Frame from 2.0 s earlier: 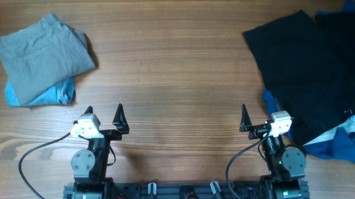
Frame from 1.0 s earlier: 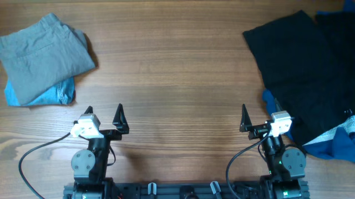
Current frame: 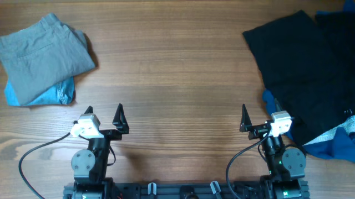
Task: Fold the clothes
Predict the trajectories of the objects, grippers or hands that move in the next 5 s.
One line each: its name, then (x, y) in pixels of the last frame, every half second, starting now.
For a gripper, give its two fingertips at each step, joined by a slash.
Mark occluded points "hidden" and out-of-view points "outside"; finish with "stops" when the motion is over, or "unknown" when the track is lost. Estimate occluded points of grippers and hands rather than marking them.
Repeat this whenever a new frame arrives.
black shorts: (305, 73) (305, 73) (305, 73) (305, 73) (305, 73) (294, 72) (236, 75) (219, 75) (219, 75) (218, 74) (214, 70)
robot's left gripper: (92, 106)/(120, 105) (96, 101)/(123, 97) (100, 95)/(126, 90) (100, 95)/(126, 91) (100, 96)/(127, 92) (103, 97)/(129, 93) (103, 97)/(129, 92) (103, 97)/(129, 93) (128, 91)/(145, 81) (148, 68)/(148, 68) outside
robot's right gripper: (244, 106)/(274, 100) (244, 105)/(273, 100) (243, 91)/(272, 87) (261, 76)/(283, 79) (272, 89)/(285, 91) (275, 58)/(275, 58) (191, 56)/(192, 55) (191, 80)/(211, 80) (238, 91)/(262, 99) (238, 95)/(262, 104) (237, 95)/(261, 103)

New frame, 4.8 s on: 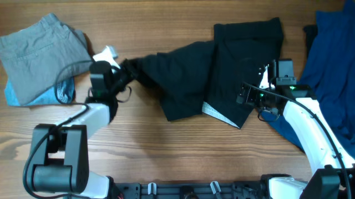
black shorts: (217, 72) (209, 67) (204, 60) (200, 54) (199, 55) (193, 54) (186, 53) (179, 68) (175, 87) (177, 92) (174, 97)
robot's left gripper: (140, 60)/(140, 60) (125, 61)/(141, 43) (152, 65)/(157, 61) (132, 31)/(151, 16) (149, 69)/(155, 65) (88, 62)/(88, 62) (95, 58)/(95, 58) (138, 33)/(138, 33) (102, 74)/(110, 69) (136, 118)/(158, 108) (148, 148)/(148, 148)
robot's right gripper: (238, 95)/(262, 103) (236, 95)/(261, 103) (236, 96)/(261, 103) (236, 96)/(261, 104) (236, 96)/(261, 104) (235, 85)/(259, 93) (222, 77)/(222, 77) (298, 72)/(299, 72) (253, 105)/(255, 106) (267, 78)/(270, 79) (257, 67)/(261, 69)

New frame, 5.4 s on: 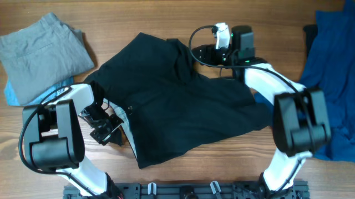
black shorts: (171, 101) (191, 83) (211, 70) (219, 66) (190, 85) (183, 90) (183, 90) (183, 90) (184, 89) (185, 88) (187, 84)
robot's left gripper: (122, 145)/(122, 145) (124, 141)/(125, 141) (135, 121)/(139, 115) (160, 97)/(161, 97) (116, 131)/(120, 125) (137, 60)/(151, 55) (138, 61)/(151, 56) (139, 59)/(139, 59) (146, 68)/(148, 67) (149, 69)/(153, 67) (148, 70)/(152, 68)
robot's right gripper: (193, 51)/(205, 49) (200, 48)/(200, 48) (262, 71)/(274, 76) (257, 73)/(274, 82) (246, 74)/(262, 82) (228, 79)/(241, 86) (228, 80)/(241, 88) (227, 76)/(241, 83) (227, 71)/(227, 71) (228, 61)/(237, 63) (235, 51)/(235, 51)

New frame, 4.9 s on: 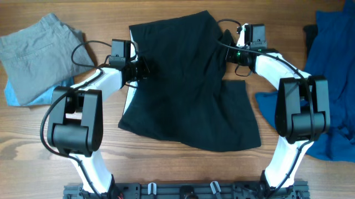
black shorts: (186, 85) (191, 83) (195, 83) (195, 82) (195, 82) stops
robot's right gripper: (228, 53)/(228, 53) (256, 50)/(268, 49) (254, 23)/(272, 26) (233, 46)/(233, 46) (237, 51)/(247, 49) (271, 60)/(287, 68) (244, 62)/(259, 63) (258, 19)/(263, 17) (272, 59)/(285, 60) (241, 29)/(250, 36) (242, 49)/(243, 50)

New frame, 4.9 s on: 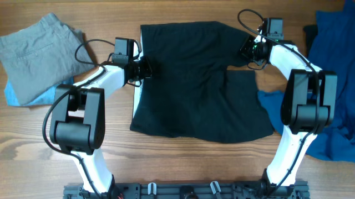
robot's left gripper: (151, 70)/(154, 69) (151, 70)/(154, 69) (151, 71)/(155, 69) (151, 71)/(155, 69) (151, 71)/(155, 69) (151, 71)/(155, 69) (150, 72)/(155, 70) (149, 74)/(153, 72) (149, 75)/(154, 73) (149, 75)/(154, 73) (127, 89)/(145, 80)
robot's right gripper: (241, 51)/(242, 52) (244, 32)/(252, 37) (238, 39)/(246, 43) (240, 42)/(247, 45) (236, 45)/(243, 48) (238, 40)/(238, 40) (264, 85)/(271, 85) (266, 23)/(282, 30) (242, 41)/(244, 42) (264, 14)/(284, 26) (264, 52)/(288, 66)

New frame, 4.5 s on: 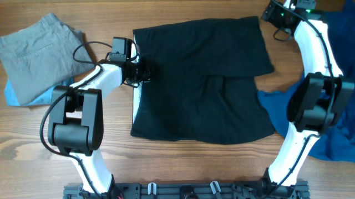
black shorts: (200, 81) (196, 85) (192, 88) (192, 88) (192, 87) (189, 83) (186, 80) (192, 76) (201, 74) stops
robot's left gripper: (149, 75)/(154, 73) (127, 89)/(145, 80) (118, 133)/(140, 116) (132, 168)/(141, 151) (141, 145)/(141, 145) (125, 146)/(125, 145) (123, 146)/(123, 146) (115, 123)/(115, 123) (126, 93)/(126, 93) (115, 73)/(116, 71) (120, 63)/(129, 49)
robot's right gripper: (264, 14)/(284, 26) (264, 52)/(288, 66) (255, 96)/(278, 113) (243, 118)/(262, 138) (243, 120)/(262, 140) (244, 138)/(250, 146) (245, 142)/(246, 143) (274, 99)/(275, 99) (282, 48)/(283, 49) (252, 26)/(253, 26) (248, 29)/(249, 29)

